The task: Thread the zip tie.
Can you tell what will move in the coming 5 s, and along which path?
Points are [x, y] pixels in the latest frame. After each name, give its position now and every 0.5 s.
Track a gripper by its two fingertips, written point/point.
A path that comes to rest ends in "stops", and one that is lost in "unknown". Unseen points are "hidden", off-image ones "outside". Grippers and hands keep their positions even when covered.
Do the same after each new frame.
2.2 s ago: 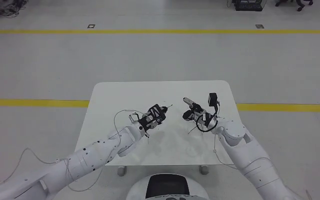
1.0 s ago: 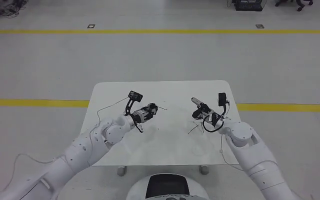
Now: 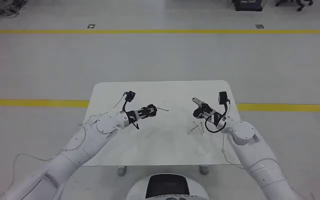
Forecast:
black zip tie: [158, 108] [161, 111] [164, 115] [167, 118] [167, 119] stops
robot's left gripper: [156, 109]/[156, 109] [162, 117]/[162, 117] [164, 117]/[164, 117] [164, 118]/[164, 118] stops
robot's right gripper: [194, 98]/[195, 112] [192, 103]/[195, 114] [187, 108]/[191, 117] [182, 111]/[187, 118] [181, 114]/[186, 119] [177, 119]/[180, 120] [177, 120]/[179, 121] [176, 122]/[178, 122] stops

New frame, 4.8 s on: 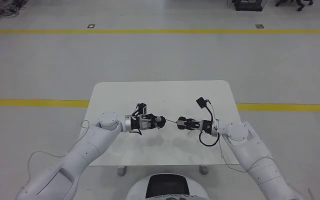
black zip tie: [169, 120] [171, 119] [174, 119] [174, 122] [173, 124] [172, 126] [171, 128] [170, 129] stops
robot's left gripper: [165, 121]/[165, 120] [165, 123]/[166, 118] [163, 128]/[167, 115] [167, 127]/[170, 114] [170, 128]/[173, 113] [171, 131]/[172, 114] [171, 131]/[172, 114] [172, 132]/[172, 115] [172, 133]/[173, 117] [172, 133]/[173, 117] [175, 130]/[176, 122]
robot's right gripper: [176, 123]/[177, 123] [179, 121]/[179, 121] [183, 121]/[183, 122] [185, 125]/[185, 125] [182, 125]/[182, 126] [180, 127]/[180, 128] [179, 130]/[179, 130] [178, 130]/[178, 130] stops

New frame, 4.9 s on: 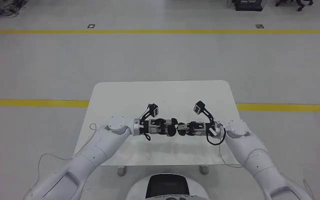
robot's right gripper: [177, 128]/[177, 129] [178, 128]/[178, 128] [177, 128]/[177, 128] [178, 128]/[178, 128] [177, 128]/[177, 128] [183, 121]/[180, 132] [182, 123]/[179, 132] [178, 127]/[178, 128] stops

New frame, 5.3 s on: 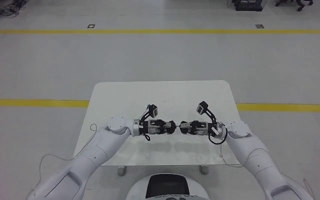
robot's left gripper: [176, 126]/[176, 126] [176, 127]/[176, 126] [173, 134]/[174, 119] [175, 130]/[176, 123] [176, 127]/[176, 127] [176, 128]/[176, 128] [176, 128]/[176, 127] [176, 128]/[176, 127] [176, 128]/[176, 127] [175, 128]/[175, 128] [173, 126]/[173, 126]
robot's right gripper: [179, 126]/[179, 127] [179, 126]/[179, 127] [178, 127]/[178, 127] [178, 128]/[178, 128] [178, 129]/[178, 129] [177, 129]/[177, 129] [177, 129]/[177, 129] [177, 129]/[177, 129] [177, 129]/[176, 129] [177, 127]/[177, 128] [186, 118]/[183, 131]

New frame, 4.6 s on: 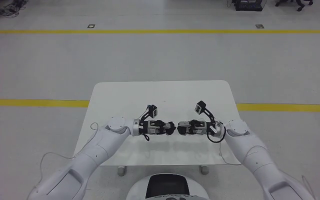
black zip tie: [166, 127] [164, 126] [154, 119] stops
robot's left gripper: [175, 127]/[175, 127] [173, 125]/[173, 125] [164, 118]/[164, 118] stops
robot's right gripper: [179, 124]/[178, 128] [187, 118]/[183, 131] [187, 118]/[183, 131] [191, 112]/[193, 121] [188, 113]/[202, 108] [188, 113]/[202, 108] [187, 116]/[202, 105] [185, 122]/[199, 105] [183, 126]/[196, 109] [190, 132]/[202, 114] [193, 131]/[199, 121]

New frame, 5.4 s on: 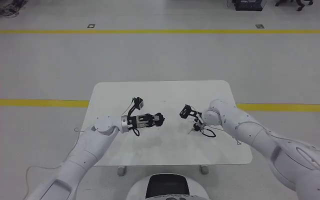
robot's right gripper: [192, 131]/[198, 122] [191, 132]/[197, 123] [190, 133]/[196, 124] [192, 131]/[194, 127] [192, 129]/[196, 124] [193, 133]/[198, 124] [192, 132]/[196, 125] [191, 131]/[195, 124] [191, 131]/[194, 125] [193, 128]/[193, 128] [191, 130]/[196, 123]

